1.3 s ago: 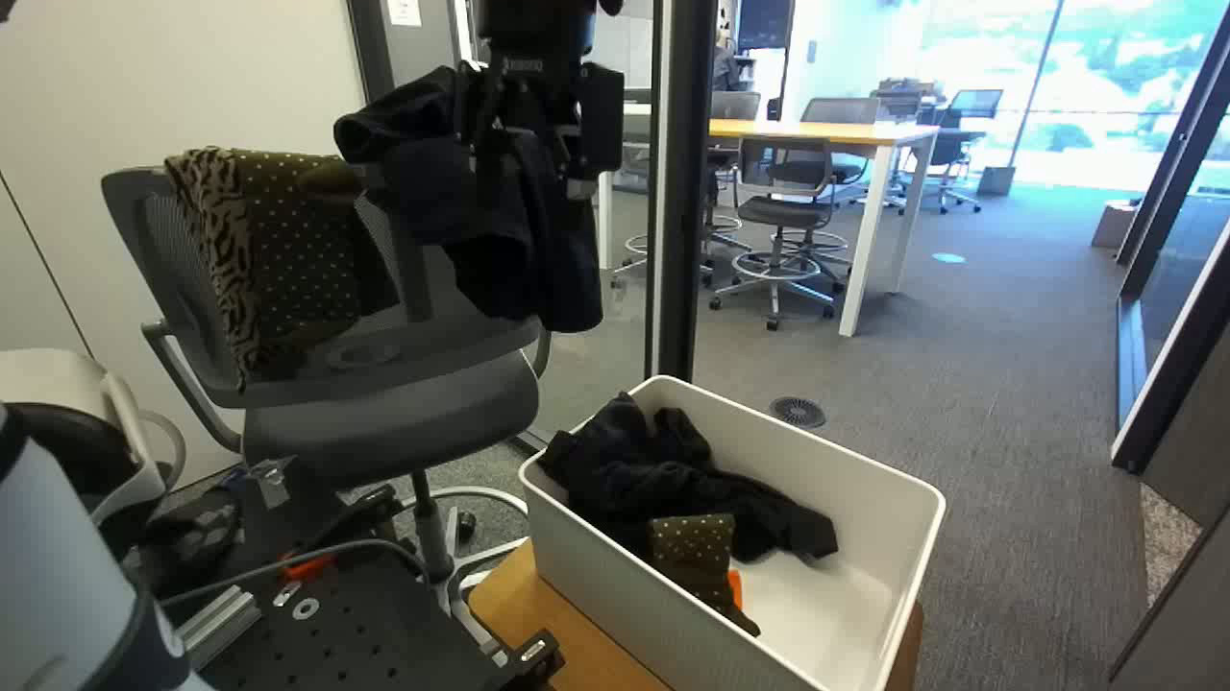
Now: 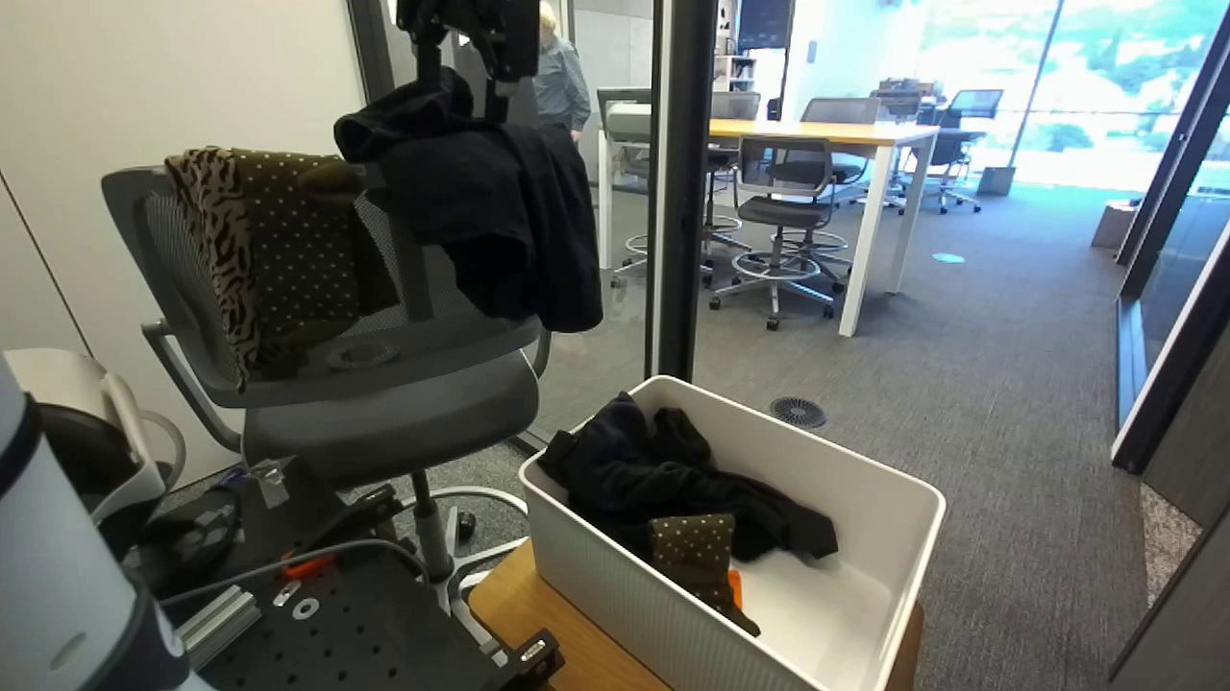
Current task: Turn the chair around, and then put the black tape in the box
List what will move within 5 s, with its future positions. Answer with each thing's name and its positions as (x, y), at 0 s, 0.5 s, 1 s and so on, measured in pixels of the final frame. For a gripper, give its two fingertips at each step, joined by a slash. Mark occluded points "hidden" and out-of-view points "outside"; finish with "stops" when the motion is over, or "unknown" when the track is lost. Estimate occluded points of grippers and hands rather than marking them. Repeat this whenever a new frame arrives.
black garment: (492, 200) (492, 200) (492, 200) (492, 200) (487, 201) (463, 205) (432, 210) stops
olive patterned cloth: (279, 253) (279, 253) (279, 253) (279, 253) (273, 253) (242, 253) (214, 251) stops
gripper: (494, 123)/(431, 94) (405, 112)/(352, 72) (382, 168)/(331, 127) (388, 204)/(340, 167) (369, 194)/(348, 179) (320, 192)/(308, 182) (275, 178)/(273, 178) (271, 71)/(275, 93) outside outside (687, 117)/(639, 112)

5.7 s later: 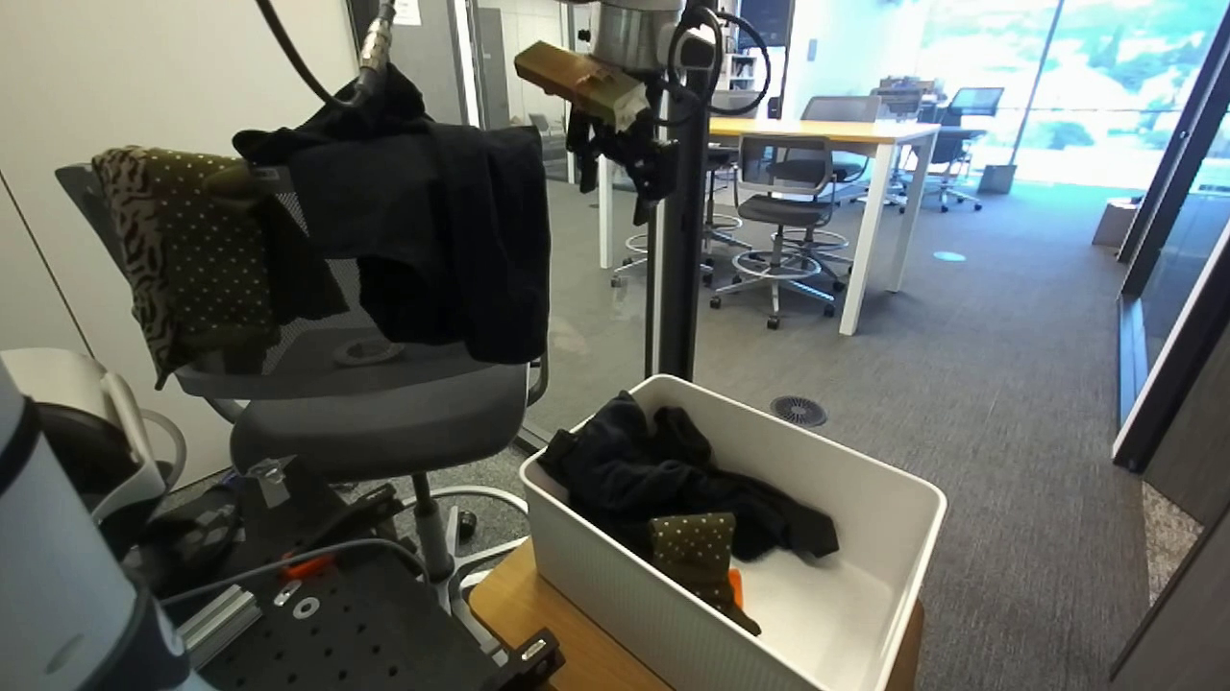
black tape roll: (367, 361) (367, 361) hidden (387, 353) (396, 353) (401, 352) (407, 351) stops
black garment: (427, 211) (419, 212) (325, 230) (221, 232) (156, 227) (139, 218) (122, 209) stops
olive patterned cloth: (209, 251) (205, 251) (140, 246) (117, 238) hidden hidden (213, 230) (226, 229) stops
gripper: (639, 224)/(589, 195) (569, 239)/(516, 203) (490, 256)/(433, 204) (410, 255)/(352, 193) (497, 230)/(419, 183) (650, 178)/(559, 158) (663, 198)/(589, 190) (616, 213)/(550, 207) (588, 231)/(523, 228) (524, 259)/(460, 260) (484, 278)/(425, 278)

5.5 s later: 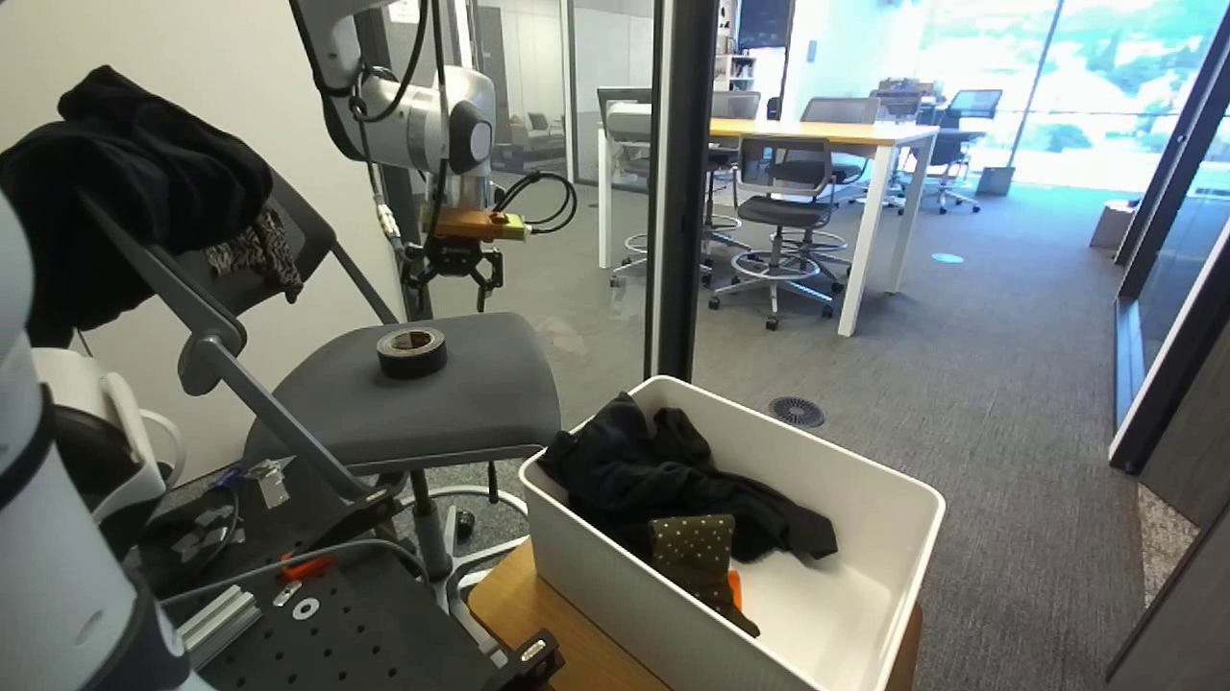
gripper: (477, 309)/(422, 310) (457, 331)/(402, 331) (465, 311)/(414, 311) (470, 322)/(421, 318) (463, 340)/(415, 332) (444, 348)/(396, 335) (443, 350)/(396, 337) (445, 362)/(399, 348) (445, 365)/(411, 355) (442, 365)/(426, 360) (447, 365)/(431, 360)

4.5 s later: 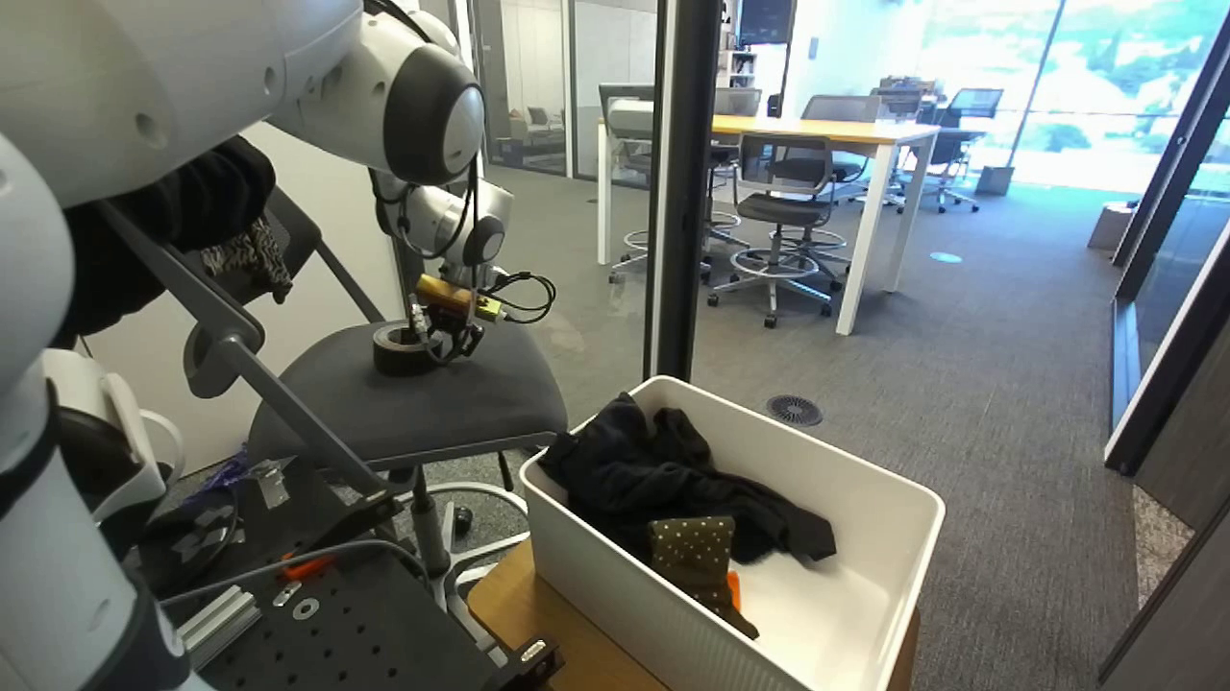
black tape roll: (407, 347) (413, 347) (477, 317) (549, 269) (624, 247) (704, 288) (781, 390) (786, 454) (791, 517) (800, 569) (814, 609)
gripper: (442, 365)/(426, 360) (446, 365)/(430, 360) (511, 335)/(495, 329) (589, 283)/(572, 277) (668, 267)/(648, 261) (760, 308)/(732, 300) (857, 451)/(820, 434) (854, 583)/(818, 558) (843, 607)/(812, 582) (850, 613)/(820, 589) (864, 618)/(809, 573)

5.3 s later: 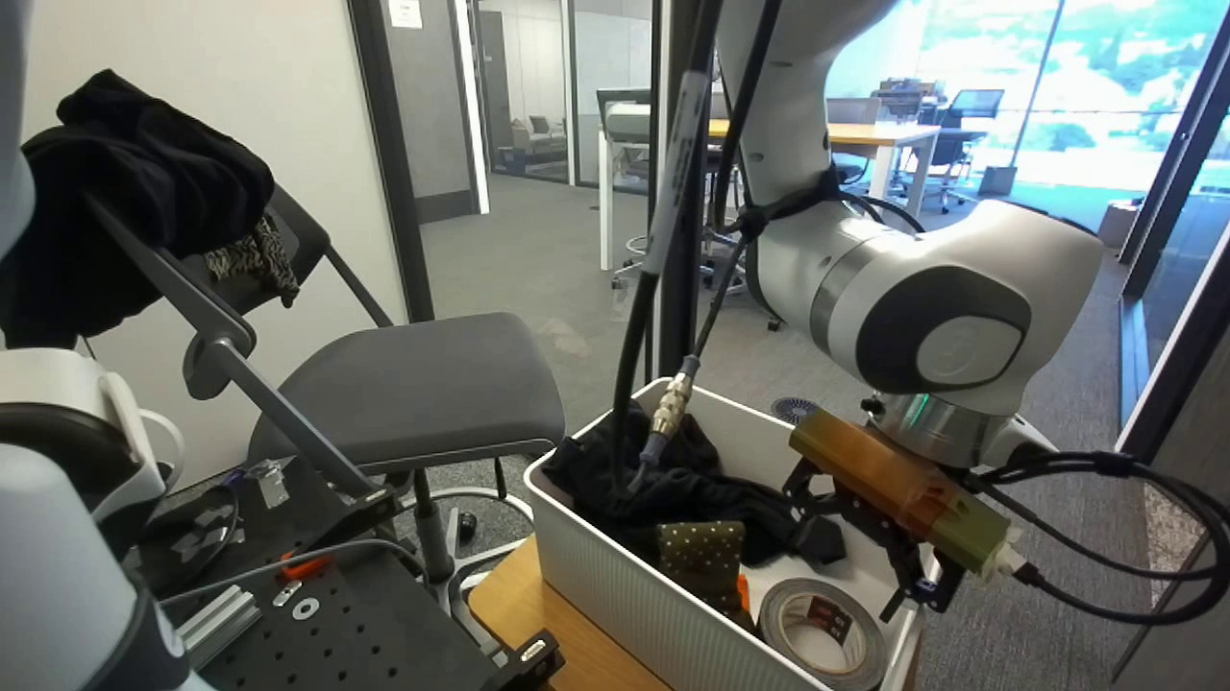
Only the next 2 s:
gripper: (880, 615)/(797, 549) (862, 509)/(779, 451) (789, 339)/(707, 307) (699, 190)/(614, 183) (601, 51)/(512, 67)

